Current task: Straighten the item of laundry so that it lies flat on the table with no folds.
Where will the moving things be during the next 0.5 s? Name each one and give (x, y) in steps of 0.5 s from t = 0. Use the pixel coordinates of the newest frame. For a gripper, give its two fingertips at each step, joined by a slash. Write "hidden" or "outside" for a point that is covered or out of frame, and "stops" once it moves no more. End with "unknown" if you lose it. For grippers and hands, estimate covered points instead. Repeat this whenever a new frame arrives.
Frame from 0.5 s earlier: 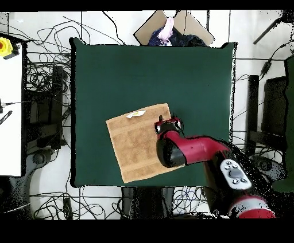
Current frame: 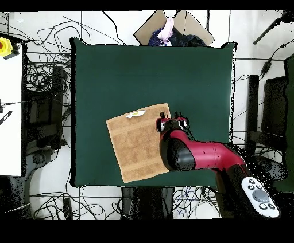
gripper: (163, 113)/(172, 112) (166, 104)/(176, 103)

